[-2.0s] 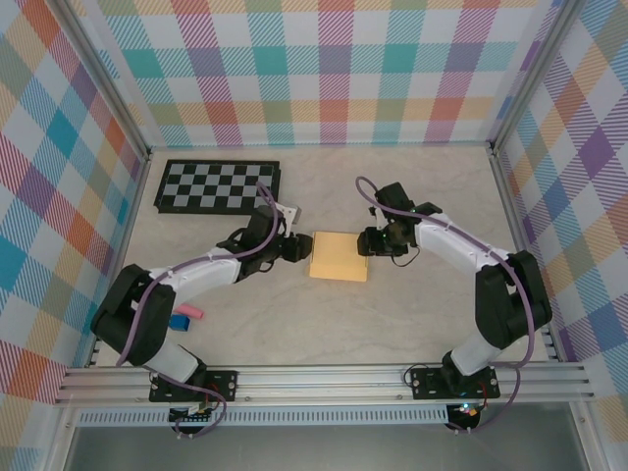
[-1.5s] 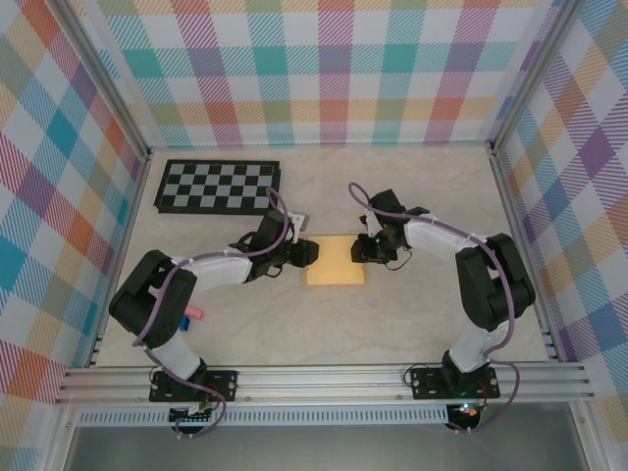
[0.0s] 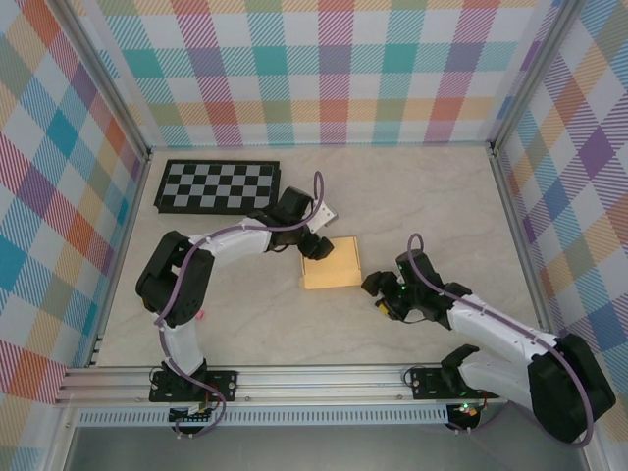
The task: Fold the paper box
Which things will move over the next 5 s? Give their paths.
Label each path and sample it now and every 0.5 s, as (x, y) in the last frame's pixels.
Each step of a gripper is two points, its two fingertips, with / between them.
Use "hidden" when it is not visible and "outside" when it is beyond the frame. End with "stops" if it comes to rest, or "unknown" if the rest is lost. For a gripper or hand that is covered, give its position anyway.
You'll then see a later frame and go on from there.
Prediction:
robot's left gripper: (315, 230)/(329, 247) (316, 236)/(330, 251) (315, 235)/(329, 249) (316, 237)/(330, 249) (315, 240)/(329, 252) (315, 241)/(329, 253) (311, 236)/(326, 247) (302, 235)/(320, 250) (286, 242)/(309, 252) (296, 287)/(319, 287) (308, 286)/(325, 287)
robot's right gripper: (363, 288)/(376, 302) (343, 273)/(351, 286) (345, 265)/(348, 271) (346, 261)/(350, 267) (350, 269)/(351, 271) (352, 273)/(355, 278) (350, 270)/(351, 270) (355, 271)/(361, 278) (376, 268)/(389, 278) (364, 263)/(375, 264) (359, 267)/(366, 268)

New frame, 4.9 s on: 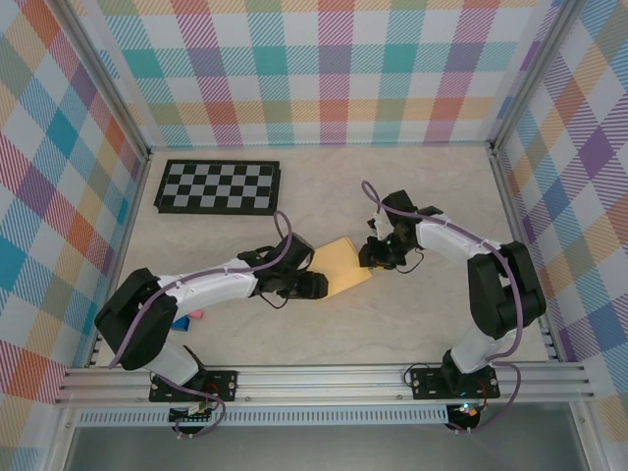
orange paper box: (338, 268) (328, 269) (328, 262) (327, 259) (327, 259) (327, 259) (328, 258) (327, 255) stops
robot's left gripper: (305, 291)/(323, 291) (290, 276)/(307, 276) (297, 262)/(315, 263) (279, 249)/(298, 249) (286, 264)/(299, 264) (296, 268)/(303, 268) (298, 272)/(307, 271) (298, 272)/(307, 272) (294, 268)/(306, 269) (291, 266)/(306, 267) (281, 243)/(301, 243)
robot's right gripper: (361, 266)/(368, 267) (351, 279)/(358, 282) (349, 276)/(355, 279) (351, 269)/(360, 274) (346, 272)/(357, 278) (346, 274)/(354, 279) (346, 274)/(354, 279) (347, 272)/(353, 275) (348, 267)/(356, 269) (350, 267)/(361, 270) (362, 242)/(380, 242)

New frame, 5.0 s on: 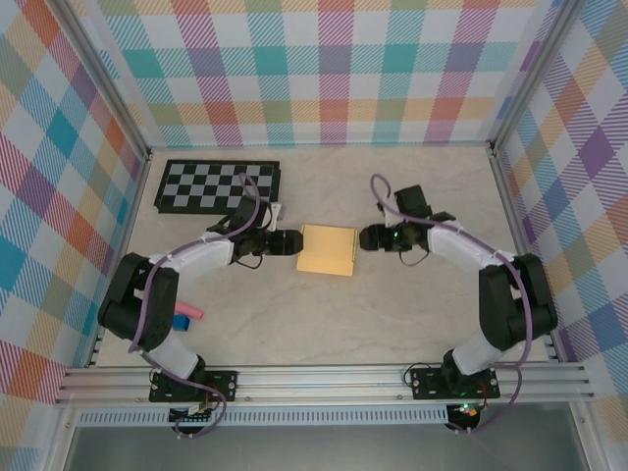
orange paper box: (327, 250) (324, 250) (322, 250) (320, 253) (318, 261) (319, 271) (326, 271) (334, 268) (329, 263) (332, 257) (331, 255)
robot's left gripper: (281, 243)/(301, 244) (293, 244)/(311, 242) (296, 244)/(311, 239) (292, 239)/(307, 233) (289, 255)/(305, 251) (291, 266)/(307, 267) (299, 269)/(313, 270) (306, 265)/(319, 265) (304, 247)/(318, 244) (323, 234)/(337, 232) (331, 226)/(346, 224)
robot's right gripper: (362, 244)/(380, 243) (344, 239)/(358, 247) (339, 235)/(349, 247) (340, 231)/(349, 245) (336, 239)/(345, 247) (336, 249)/(344, 255) (340, 252)/(352, 257) (341, 257)/(358, 263) (335, 253)/(347, 263) (335, 244)/(344, 259) (337, 243)/(348, 257)

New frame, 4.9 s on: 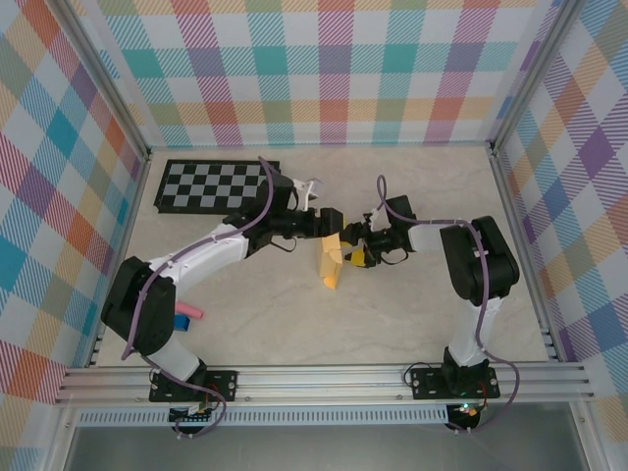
orange paper box: (332, 255) (329, 253) (329, 253) (328, 253) (324, 255) (315, 260) (307, 258) (317, 258) (334, 248) (345, 241) (346, 241)
robot's left gripper: (331, 226)/(346, 224) (322, 223)/(340, 222) (297, 206)/(333, 207) (300, 227)/(336, 228) (303, 241)/(333, 240) (302, 244)/(317, 241) (287, 248)/(300, 238) (296, 258)/(302, 245) (310, 247)/(312, 232) (323, 249)/(324, 234) (326, 249)/(327, 235)
robot's right gripper: (336, 243)/(347, 257) (343, 242)/(356, 255) (350, 239)/(364, 251) (366, 233)/(384, 244) (368, 237)/(386, 248) (363, 239)/(382, 244) (350, 254)/(366, 239) (335, 271)/(346, 243) (372, 224)/(403, 236) (362, 230)/(390, 241) (352, 227)/(373, 237)

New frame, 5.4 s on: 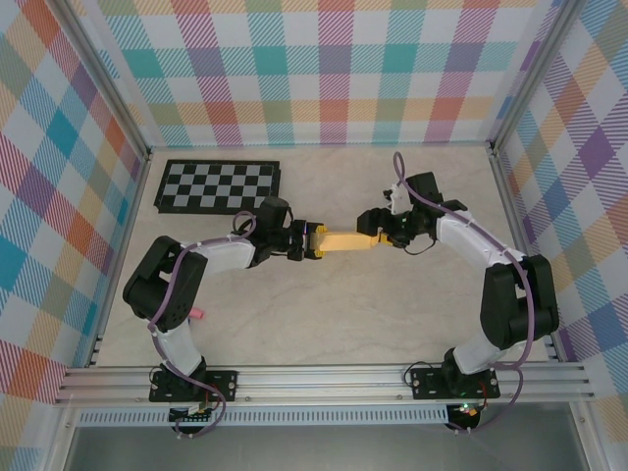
robot's right gripper: (356, 230)/(374, 238) (357, 236)/(371, 242) (359, 239)/(373, 243) (373, 235)/(393, 240) (327, 253)/(344, 254) (325, 243)/(337, 244) (328, 245)/(340, 246) (326, 252)/(329, 253) (335, 264)/(343, 263) (327, 219)/(355, 211) (329, 250)/(356, 233)

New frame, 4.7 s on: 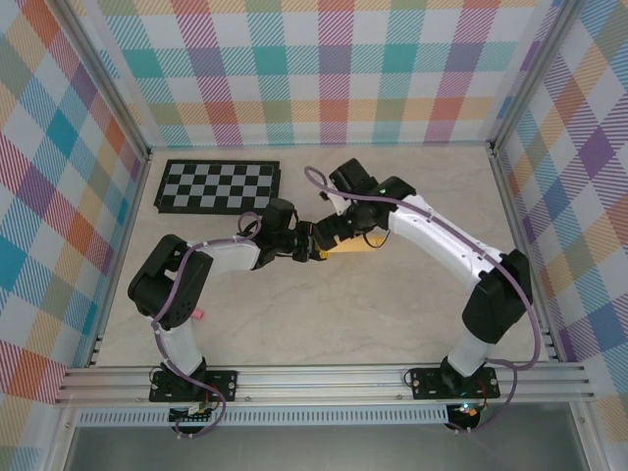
robot's right gripper: (323, 238)/(352, 223) (327, 244)/(354, 229) (327, 229)/(355, 219) (330, 241)/(356, 232) (325, 242)/(348, 235) (324, 241)/(346, 236) (324, 243)/(347, 236) (326, 243)/(348, 239) (327, 247)/(351, 239) (327, 248)/(351, 241) (344, 237)/(372, 233)

